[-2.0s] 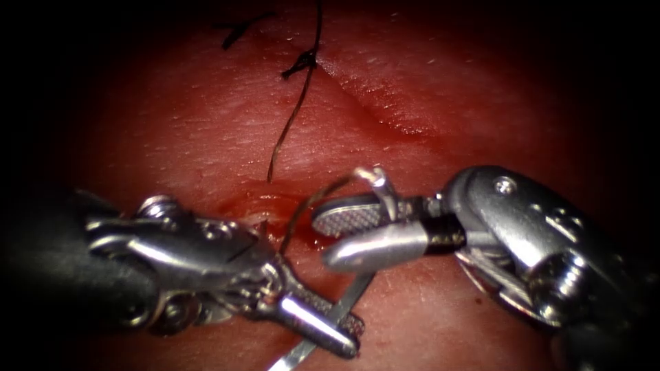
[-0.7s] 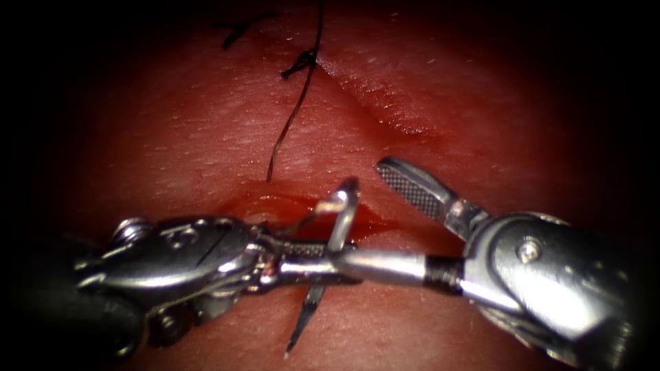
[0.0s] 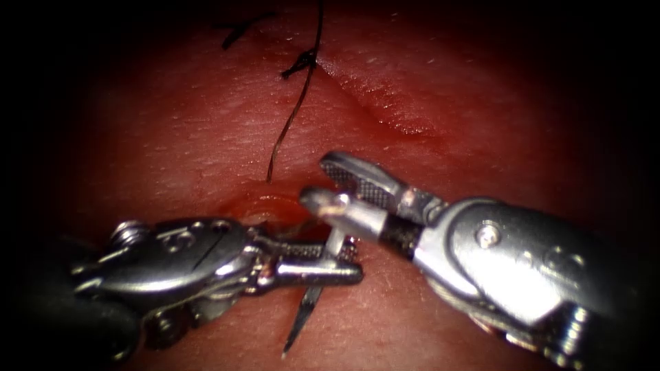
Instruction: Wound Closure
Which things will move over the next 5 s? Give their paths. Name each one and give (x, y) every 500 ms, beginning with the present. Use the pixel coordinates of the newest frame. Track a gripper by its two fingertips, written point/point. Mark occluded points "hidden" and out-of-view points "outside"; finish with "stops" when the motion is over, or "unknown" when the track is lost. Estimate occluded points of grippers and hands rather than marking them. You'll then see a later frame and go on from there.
curved metal suture needle: (325, 264) (327, 253) (329, 239) (365, 188) (363, 195) (328, 214) (310, 203) (274, 180) (265, 182) (266, 193) (269, 193)
brown suture thread: (280, 155) (276, 165) (270, 177) (298, 173) (295, 172) (284, 170) (278, 170) (266, 181) (260, 189) stops
left gripper: (355, 249)/(362, 275) (300, 246)/(307, 300) (229, 242)/(236, 331) (296, 300)/(295, 356) (283, 265)/(279, 297) (276, 210)/(270, 217) (262, 220)/(252, 227) (257, 229)/(240, 246) (256, 233)/(237, 253) (253, 234)/(236, 255) (253, 247)/(245, 286)
right gripper: (322, 162)/(301, 196) (320, 154)/(305, 185) (315, 145)/(305, 171) (351, 88)/(341, 118) (348, 97)/(340, 128) (310, 118)/(302, 149) (288, 107)/(280, 138) (240, 106)/(233, 135) (231, 119)/(224, 147) (242, 125)/(231, 153) (249, 125)/(237, 151)

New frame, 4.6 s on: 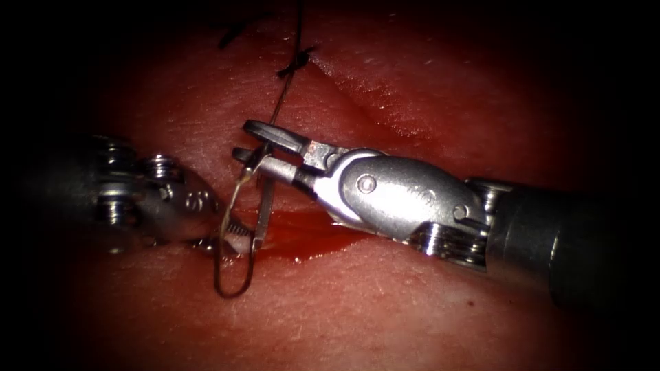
curved metal suture needle: (266, 196) (269, 192) (273, 189) (276, 185) (282, 173) (276, 171) (272, 171) (270, 171) (265, 177) (255, 209) (255, 226)
brown suture thread: (260, 194) (261, 187) (263, 180) (264, 173) (266, 165) (268, 158) (268, 153) (269, 150) (270, 149) (266, 153) (266, 154)
left gripper: (253, 234)/(236, 256) (253, 251)/(248, 294) (254, 268)/(260, 333) (255, 284)/(271, 370) (263, 297)/(270, 370) (254, 297)/(263, 370) (248, 298)/(255, 370) (244, 301)/(250, 370) (243, 306)/(246, 370) (239, 308)/(244, 370) (229, 298)/(232, 369)
right gripper: (244, 126)/(233, 154) (250, 124)/(239, 150) (255, 123)/(244, 147) (261, 122)/(250, 143) (268, 109)/(257, 130) (260, 109)/(252, 130) (255, 114)/(247, 133) (252, 119)/(246, 135) (244, 129)/(239, 141) (230, 167)/(226, 175) (250, 169)/(244, 179)

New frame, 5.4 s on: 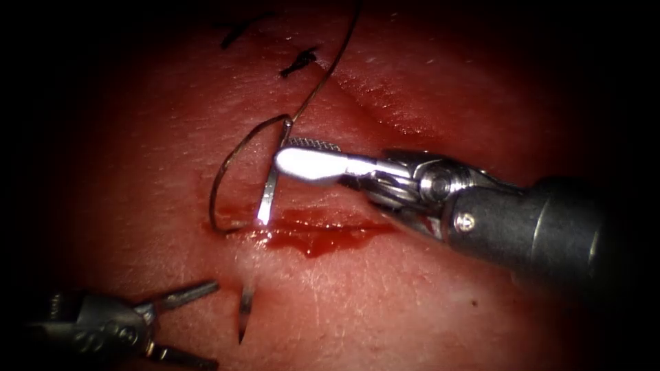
curved metal suture needle: (263, 225) (269, 217) (267, 226) (252, 294) (233, 345) (184, 314) (121, 235) (92, 188) (78, 185) (75, 198) (119, 169)
brown suture thread: (270, 153) (279, 149) (272, 153) (276, 169) (277, 169) (272, 170) (256, 179) (245, 175) (242, 180) (237, 188) (237, 211)
left gripper: (218, 285)/(218, 366) (262, 288)/(255, 347) (282, 284)/(278, 311) (248, 327)/(253, 358) (186, 342)/(222, 370) outside outside outside outside outside outside
right gripper: (285, 144)/(275, 159) (319, 141)/(313, 157) (316, 164)/(309, 185) (320, 178)/(315, 195) (317, 202)/(314, 215) (305, 246)/(301, 284) (273, 271)/(266, 348) (240, 265)/(226, 341) (254, 227)/(236, 301) (206, 267)/(202, 285) (213, 329)/(206, 347)

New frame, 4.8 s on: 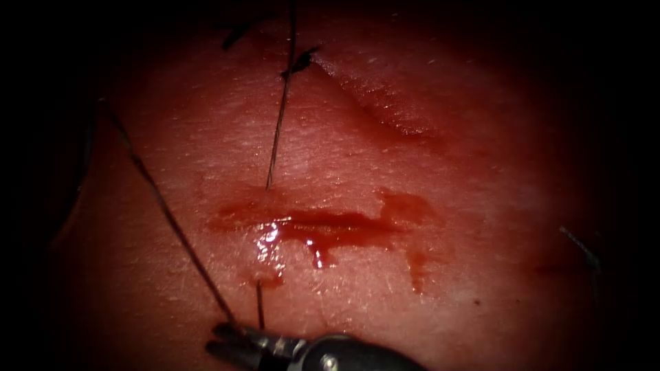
curved metal suture needle: (80, 180) (177, 151) (129, 64) (125, 63) (122, 62) hidden hidden hidden hidden hidden hidden
brown suture thread: (232, 211) (245, 211) (211, 201) (211, 204) (213, 206) (239, 205) (306, 201) (297, 201) (308, 202) (332, 204) (356, 206)
right gripper: (213, 329)/(206, 347) outside (223, 283)/(219, 370) outside outside outside (239, 281)/(235, 359) (238, 283)/(232, 340) (239, 284)/(235, 340) (243, 285)/(240, 353) (247, 286)/(246, 366)

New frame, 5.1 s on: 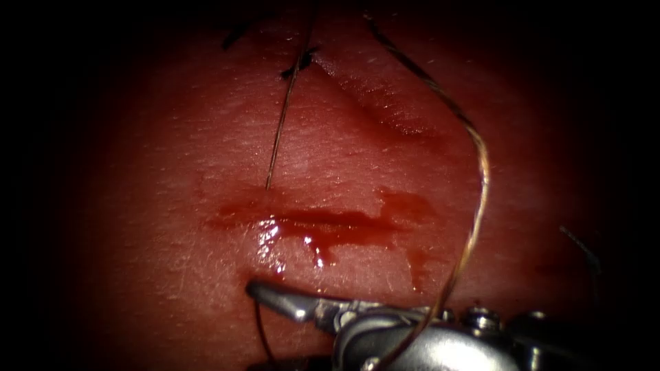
brown suture thread: (361, 206) (359, 212) (366, 224) (344, 216) (270, 196) (273, 206) (279, 244) (262, 234) (260, 242) stops
right gripper: (247, 286)/(247, 369) (245, 282)/(243, 333) (254, 303)/(253, 319) outside (255, 285)/(257, 363) (251, 265)/(249, 327) (233, 301)/(233, 318) outside outside (354, 102)/(308, 165) (267, 108)/(230, 141)

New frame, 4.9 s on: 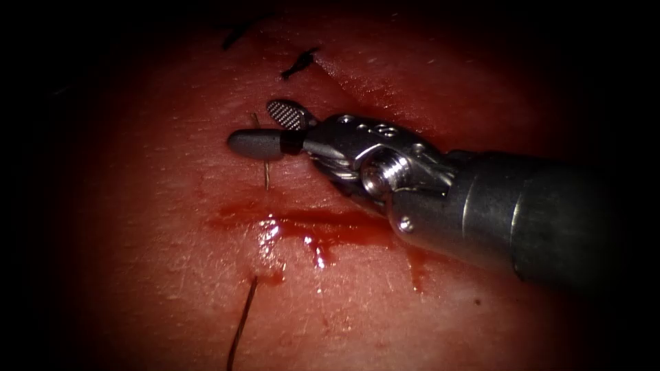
curved metal suture needle: hidden hidden (129, 74) (165, 93) (237, 51) (366, 14) hidden hidden hidden hidden hidden
brown suture thread: (260, 242) (262, 242) (262, 233) (263, 223) (263, 222) (263, 222) (261, 228) (258, 234) (256, 241) (272, 258) (291, 275)
left gripper: outside outside (54, 116)/(54, 135) (94, 132)/(97, 151) (169, 81)/(176, 102) (125, 82)/(134, 137) (147, 164)/(160, 208) (181, 258)/(196, 284) (214, 352)/(232, 361) (230, 349)/(243, 359) (243, 331)/(250, 345)
right gripper: (268, 105)/(227, 141) (261, 124)/(249, 139) (252, 102)/(245, 115) (278, 78)/(248, 136) (380, 113)/(351, 185) (380, 119)/(352, 192) (380, 122)/(352, 196) (381, 124)/(352, 200) (381, 126)/(352, 204) (305, 174)/(291, 251) (217, 229)/(221, 305)

